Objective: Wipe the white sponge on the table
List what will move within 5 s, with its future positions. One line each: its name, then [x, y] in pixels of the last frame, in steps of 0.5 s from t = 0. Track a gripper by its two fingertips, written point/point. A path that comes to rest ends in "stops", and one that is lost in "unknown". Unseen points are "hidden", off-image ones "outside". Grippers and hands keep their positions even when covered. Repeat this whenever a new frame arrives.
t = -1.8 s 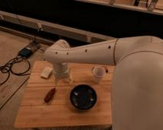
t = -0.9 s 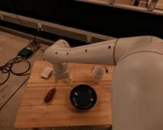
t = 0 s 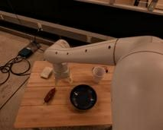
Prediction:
robot's right gripper: [57, 85]/[73, 83] [57, 85]/[73, 83] [55, 82]/[71, 80] [48, 78]/[62, 73] [43, 78]/[56, 71] [41, 79]/[52, 72] [39, 78]/[49, 70] [39, 78]/[48, 70] [41, 78]/[47, 71] [45, 75]/[46, 74] [48, 76]/[49, 75]

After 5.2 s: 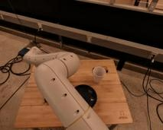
white sponge: hidden hidden hidden hidden hidden [44, 80] [51, 82] hidden hidden hidden hidden
robot's right gripper: [51, 76]/[51, 76] [56, 73]/[57, 72] [51, 68]/[52, 68] [41, 70]/[42, 70] [36, 76]/[37, 75] [44, 82]/[45, 81] [53, 81]/[54, 81] [55, 75]/[56, 75] [49, 73]/[49, 72] [40, 75]/[41, 74] [39, 84]/[40, 83]

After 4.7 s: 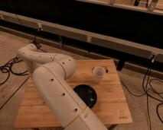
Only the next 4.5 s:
white sponge: hidden hidden [49, 84] [54, 80] hidden hidden hidden [48, 84] [53, 80] [54, 77]
robot's right gripper: [38, 78]/[39, 77] [41, 86]/[42, 86] [52, 85]/[53, 84] [56, 76]/[57, 76] [50, 72]/[51, 72] [42, 73]/[43, 73] [40, 81]/[41, 81] [49, 85]/[50, 85] [56, 80]/[57, 80] [53, 77]/[54, 77]

